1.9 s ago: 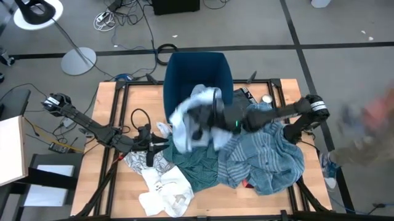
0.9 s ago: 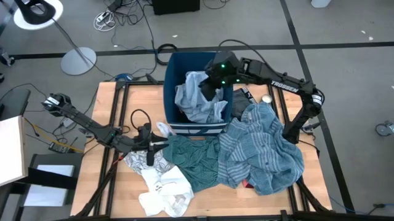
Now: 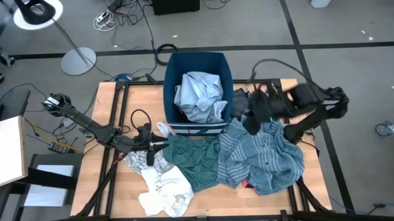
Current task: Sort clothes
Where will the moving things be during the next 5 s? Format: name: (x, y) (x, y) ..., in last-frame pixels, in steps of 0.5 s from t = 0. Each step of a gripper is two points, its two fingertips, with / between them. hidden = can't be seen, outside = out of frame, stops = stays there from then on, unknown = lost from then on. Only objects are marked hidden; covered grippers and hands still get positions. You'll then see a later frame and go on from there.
blue striped shirt: (260, 152) (260, 152) (260, 152) (260, 150) (250, 144) (230, 126) (210, 108) (206, 106) (207, 108) stops
robot's right gripper: (244, 114)/(248, 109) (260, 134)/(266, 130) (255, 144)/(266, 140) (262, 129)/(262, 129) (243, 98)/(243, 98) (215, 32)/(215, 32) (181, 44)/(181, 44) (211, 91)/(212, 89) (212, 95)/(216, 89) (235, 117)/(239, 109) (240, 145)/(245, 138)

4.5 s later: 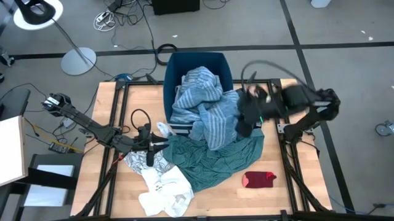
blue striped shirt: (208, 109) (208, 109) (207, 108) (205, 107) (203, 104) (202, 101) stops
robot's right gripper: (235, 117)/(239, 109) (240, 145)/(245, 138) (227, 139)/(231, 135) (221, 128)/(221, 128) (205, 106)/(205, 106) (184, 74)/(184, 74) (189, 100)/(189, 100) (190, 95)/(191, 95) (212, 98)/(214, 94) (234, 138)/(236, 132) (225, 158)/(226, 153)

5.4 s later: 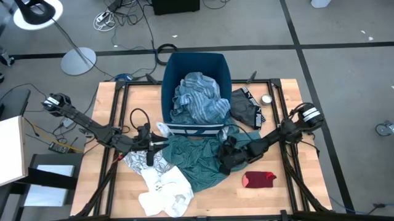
green checked shirt: (211, 158) (203, 157) (199, 137) (179, 93) (192, 89) (191, 103) (191, 103) (191, 103) (191, 103) (191, 104) (195, 99)
robot's left gripper: (169, 140)/(169, 145) (169, 140)/(169, 145) (169, 140)/(169, 145) (169, 140)/(169, 145) (168, 139)/(169, 145) (168, 139)/(169, 144) (168, 139)/(169, 144) (169, 135)/(170, 141) (174, 139)/(174, 139) (177, 130)/(177, 130) (186, 87)/(186, 87)
robot's right gripper: (217, 157)/(218, 153) (214, 150)/(214, 150) (204, 112)/(204, 112) (182, 47)/(182, 47) (193, 21)/(193, 21) (203, 75)/(205, 73) (213, 82)/(218, 76) (230, 102)/(233, 94) (245, 129)/(248, 121) (236, 157)/(240, 150) (227, 162)/(229, 157)

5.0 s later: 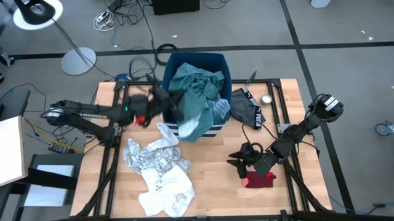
green checked shirt: (195, 99) (196, 88) (195, 83) (197, 97) stops
robot's left gripper: (186, 87)/(186, 87) (191, 38)/(191, 38) (183, 22)/(183, 22) (201, 79)/(201, 80) (194, 101)/(196, 104) (197, 87)/(199, 91) (190, 99)/(191, 105) (166, 121)/(166, 127) (160, 128)/(159, 134) (159, 131)/(158, 136) (159, 132)/(158, 137)
robot's right gripper: (227, 162)/(229, 157) (227, 162)/(229, 156) (228, 161)/(230, 155) (228, 158)/(230, 153) (228, 158)/(230, 153) (228, 158)/(230, 153) (226, 157)/(229, 151) (228, 147)/(228, 140) (245, 138)/(245, 131) (249, 136)/(249, 130) (249, 136)/(248, 131)

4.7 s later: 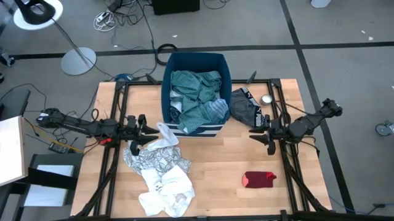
dark gray boxer briefs: (247, 108) (247, 108) (247, 108) (247, 108) (247, 108) (247, 108) (247, 108) (249, 111) (251, 114) (233, 109) (213, 103)
robot's left gripper: (159, 132)/(158, 137) (159, 132)/(158, 137) (159, 132)/(158, 137) (158, 127)/(157, 133) (166, 126)/(166, 132) (170, 141)/(169, 147) (164, 151)/(164, 157) (163, 150)/(164, 156) (162, 145)/(164, 151) (163, 141)/(165, 146) (165, 144)/(167, 149)
robot's right gripper: (249, 136)/(249, 132) (249, 136)/(248, 131) (249, 136)/(248, 131) (257, 117)/(257, 113) (257, 96)/(260, 93) (244, 99)/(248, 98) (238, 107)/(242, 105) (244, 112)/(244, 112) (254, 102)/(254, 102) (228, 83)/(228, 83) (194, 70)/(194, 70)

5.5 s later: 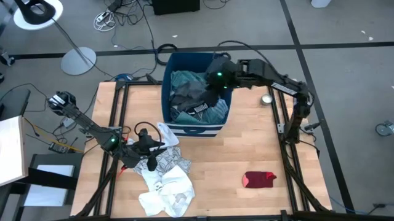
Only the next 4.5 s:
dark red sock: (259, 179) (259, 179) (258, 179) (255, 177) (251, 164) (231, 126) (207, 93) (202, 89) (202, 92) (201, 94)
robot's left gripper: (165, 144)/(167, 149) (165, 144)/(167, 149) (166, 146)/(168, 151) (167, 146)/(168, 151) (167, 147)/(168, 152) (165, 151)/(166, 157) (164, 157)/(165, 163) (166, 162)/(166, 167) (169, 168)/(169, 174) (174, 175)/(174, 181)
robot's right gripper: (206, 89)/(209, 84) (228, 131)/(230, 124) (246, 165)/(250, 160) (248, 180)/(251, 176) (249, 162)/(249, 162) (231, 125)/(231, 125) (205, 83)/(206, 83) (196, 89)/(200, 83) (225, 103)/(229, 94) (241, 129)/(245, 120)

